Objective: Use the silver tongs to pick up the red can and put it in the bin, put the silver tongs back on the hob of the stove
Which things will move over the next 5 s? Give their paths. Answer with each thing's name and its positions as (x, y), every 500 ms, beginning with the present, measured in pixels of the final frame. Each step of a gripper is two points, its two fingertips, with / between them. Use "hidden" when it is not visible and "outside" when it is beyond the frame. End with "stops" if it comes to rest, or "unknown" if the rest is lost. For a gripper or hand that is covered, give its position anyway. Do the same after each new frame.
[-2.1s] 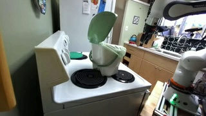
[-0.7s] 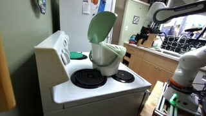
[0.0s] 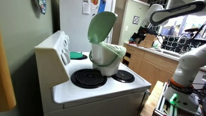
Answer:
gripper: (138, 44)/(132, 43) (130, 49)/(124, 48) (130, 49)/(124, 48) (130, 50)/(124, 48) (126, 54)/(120, 53) (120, 55)/(113, 54) (118, 57)/(112, 55) (117, 57)/(110, 55) (117, 59)/(110, 58) (117, 60)/(110, 59) (116, 59)/(109, 58)

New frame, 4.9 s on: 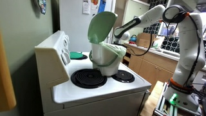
gripper: (116, 59)/(109, 58) (115, 60)/(109, 60) (115, 61)/(109, 60) (114, 62)/(109, 61) (114, 63)/(108, 62) (114, 64)/(108, 63) (114, 64)/(109, 64) (114, 63)/(109, 62) (118, 62)/(113, 62) (122, 60)/(117, 60) (123, 59)/(117, 58)

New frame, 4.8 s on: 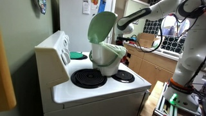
red soda can: (123, 56) (125, 53) (127, 50) (128, 48) (129, 41) (125, 37) (121, 34) (117, 31) (112, 33) (109, 33) (108, 33)
silver tongs: (121, 58) (123, 55) (125, 52) (126, 51) (127, 44) (124, 41) (120, 38) (117, 35) (112, 37) (110, 37) (108, 36)
gripper: (123, 59)/(117, 59) (124, 57)/(118, 56) (128, 54)/(122, 54) (129, 53)/(122, 52) (130, 47)/(124, 46) (129, 43)/(123, 41) (125, 39)/(119, 36) (119, 38)/(113, 35) (115, 40)/(109, 38) (113, 40)/(107, 38) (112, 40)/(106, 38)

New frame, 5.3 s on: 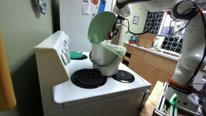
silver tongs: (108, 36) (107, 36) (107, 36) (107, 36) (107, 36) (107, 36) (107, 36) (107, 36) (108, 35) (109, 34) (112, 33)
gripper: (112, 39)/(105, 38) (111, 39)/(105, 38) (110, 40)/(104, 38) (111, 40)/(105, 39) (112, 40)/(106, 39) (113, 40)/(105, 39) (110, 40)/(107, 40) (110, 40)/(109, 40) (117, 40)/(112, 40) (114, 37)/(106, 35) (115, 36)/(107, 33)

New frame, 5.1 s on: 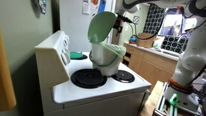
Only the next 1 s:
silver tongs: (114, 33) (116, 31) (117, 30)
gripper: (116, 36)/(108, 34) (118, 35)/(111, 33) (119, 34)/(112, 30)

